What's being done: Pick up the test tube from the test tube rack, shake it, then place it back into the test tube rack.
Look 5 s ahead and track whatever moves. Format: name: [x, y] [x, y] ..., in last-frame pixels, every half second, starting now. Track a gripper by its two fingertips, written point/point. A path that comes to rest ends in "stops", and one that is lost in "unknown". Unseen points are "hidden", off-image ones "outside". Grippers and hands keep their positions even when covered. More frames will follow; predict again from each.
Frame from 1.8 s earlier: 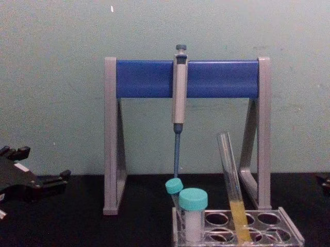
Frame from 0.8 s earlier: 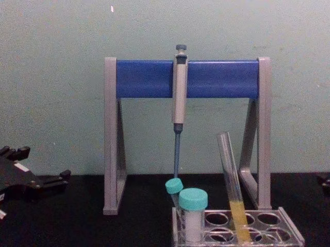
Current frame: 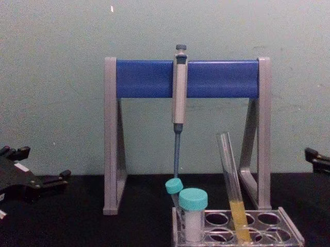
robot's right gripper: [311, 154]/outside [269, 137]/[304, 113] [235, 141]/[267, 119] [216, 157]/[246, 137] [210, 171]/[239, 151] [211, 174]/[240, 155] [212, 173]/[241, 154] [215, 170]/[236, 157] [224, 166]/[231, 161] [224, 166]/[231, 161] [223, 162]/[230, 157]

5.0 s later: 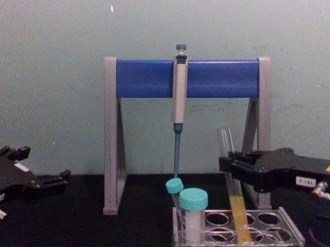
glass test tube with yellow liquid: [235, 187] [242, 149] [259, 127] [261, 124] [263, 131] [267, 137] [280, 128] [276, 121] [247, 118] [275, 126] [290, 129]
robot's right gripper: [223, 162]/[230, 157] [232, 120]/[239, 116] [255, 94]/[263, 90] [260, 96]/[268, 93] [243, 95]/[250, 91] [269, 107]/[274, 103] [292, 99]/[298, 94] [266, 88]/[274, 85] [245, 82]/[250, 79] [283, 91]/[286, 88] [286, 94]/[291, 90]

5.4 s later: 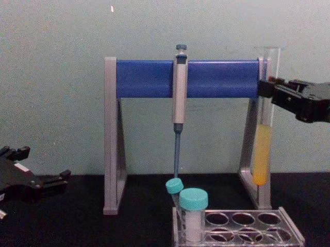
glass test tube with yellow liquid: [266, 116] [257, 120] [273, 120] [294, 115] [265, 110] [258, 119] [258, 131] [251, 142] [248, 153] [245, 164] [242, 174]
robot's right gripper: [262, 85]/[269, 82] [244, 80]/[249, 78] [283, 85]/[286, 83] [290, 83]/[296, 79] [258, 78]/[264, 75] [254, 89]/[259, 85] [254, 98]/[259, 94] [246, 112]/[251, 107] [242, 126]/[247, 122] [239, 135]/[244, 131] [236, 143]/[241, 139]

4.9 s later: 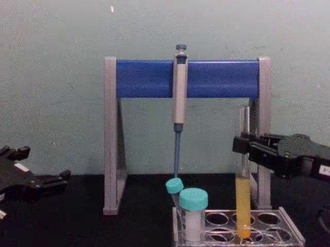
glass test tube with yellow liquid: [243, 172] [240, 179] [238, 185] [237, 187] [236, 189] stops
robot's right gripper: [237, 141]/[242, 137] [232, 151]/[237, 146] [230, 159]/[235, 154] [230, 164]/[235, 159] [231, 164]/[236, 159] [228, 165]/[237, 158] [222, 170]/[241, 153] [221, 172]/[243, 152] [247, 127]/[277, 111] [291, 163]/[329, 151] [297, 179]/outside

